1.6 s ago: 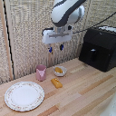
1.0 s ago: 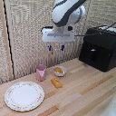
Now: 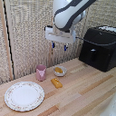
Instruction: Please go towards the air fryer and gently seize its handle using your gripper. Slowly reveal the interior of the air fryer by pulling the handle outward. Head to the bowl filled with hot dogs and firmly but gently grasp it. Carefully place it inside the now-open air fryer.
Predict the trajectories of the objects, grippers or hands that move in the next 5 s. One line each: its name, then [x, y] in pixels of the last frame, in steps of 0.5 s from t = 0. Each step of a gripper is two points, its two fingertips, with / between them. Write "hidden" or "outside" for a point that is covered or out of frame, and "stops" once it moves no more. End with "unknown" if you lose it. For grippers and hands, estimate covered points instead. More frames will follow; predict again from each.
gripper: [65, 49]/[54, 47] [67, 50]/[58, 48] [69, 52]/[61, 49] [74, 53]/[66, 51] [78, 52]/[70, 50] [83, 52]/[76, 50] [91, 53]/[83, 51] [97, 56]/[90, 53] [94, 55]/[87, 53] [95, 54]/[89, 53] [94, 54]/[89, 53]

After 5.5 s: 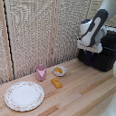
black air fryer basket with handle: [97, 56] [95, 57] [93, 57] [90, 59] [89, 61] [88, 62] stops
gripper: [93, 55]/[88, 54] [90, 56]/[86, 55] [88, 56]/[84, 55] [85, 58]/[80, 57] [82, 62]/[78, 61] [81, 63]/[77, 62] [84, 57]/[75, 55] [84, 55]/[74, 55] [82, 58]/[72, 58] [79, 63]/[69, 64] [75, 68]/[65, 68]

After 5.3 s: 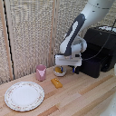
small white bowl of hot dogs: [60, 71] [59, 71] [59, 71] [58, 70] [58, 63] [58, 53] [60, 45] [69, 40] [78, 41] [82, 47] [83, 53]
gripper: [73, 71]/[64, 71] [71, 72]/[63, 72] [67, 72]/[65, 72] [65, 70]/[65, 70] [66, 61]/[65, 61] [66, 52]/[66, 52] [67, 46]/[67, 45] [76, 40]/[75, 40] [85, 42]/[85, 42] [91, 47]/[90, 47] [89, 55]/[89, 55]

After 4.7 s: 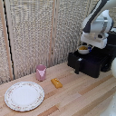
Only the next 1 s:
small white bowl of hot dogs: [84, 50] [83, 56] [82, 58]
gripper: [90, 50]/[90, 50] [89, 57]/[89, 57] [89, 59]/[88, 59]

